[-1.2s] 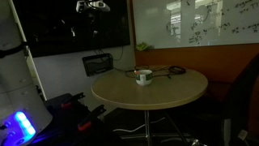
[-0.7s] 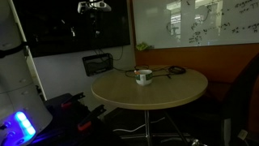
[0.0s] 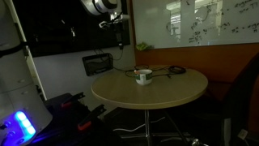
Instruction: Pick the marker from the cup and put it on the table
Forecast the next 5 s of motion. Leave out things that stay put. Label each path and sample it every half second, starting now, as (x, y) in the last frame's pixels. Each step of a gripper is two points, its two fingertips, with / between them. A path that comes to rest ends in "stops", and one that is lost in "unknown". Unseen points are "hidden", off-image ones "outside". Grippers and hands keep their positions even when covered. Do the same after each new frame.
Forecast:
orange marker: (142, 77) (142, 77) (142, 77) (142, 77) (142, 77) (142, 77) (142, 77) (141, 76) (141, 75) (134, 67) (125, 59)
gripper: (122, 49)/(122, 48) (130, 59)/(133, 57) (132, 64)/(136, 62) (135, 66)/(138, 64) (136, 70)/(139, 68) (137, 72)/(140, 70) (139, 72)/(141, 71) (137, 74)/(139, 73) (138, 74)/(139, 73) (138, 65)/(139, 64) (121, 57)/(122, 57)

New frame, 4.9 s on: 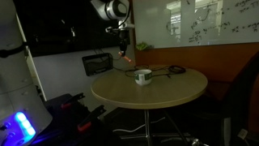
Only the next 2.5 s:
orange marker: (126, 58) (118, 63) (115, 69) (115, 77) (117, 88) (116, 92)
gripper: (124, 56)/(124, 56) (113, 62)/(114, 62) (111, 68)/(112, 68) (111, 74)/(112, 74) (113, 79)/(115, 79) (115, 72)/(120, 71)

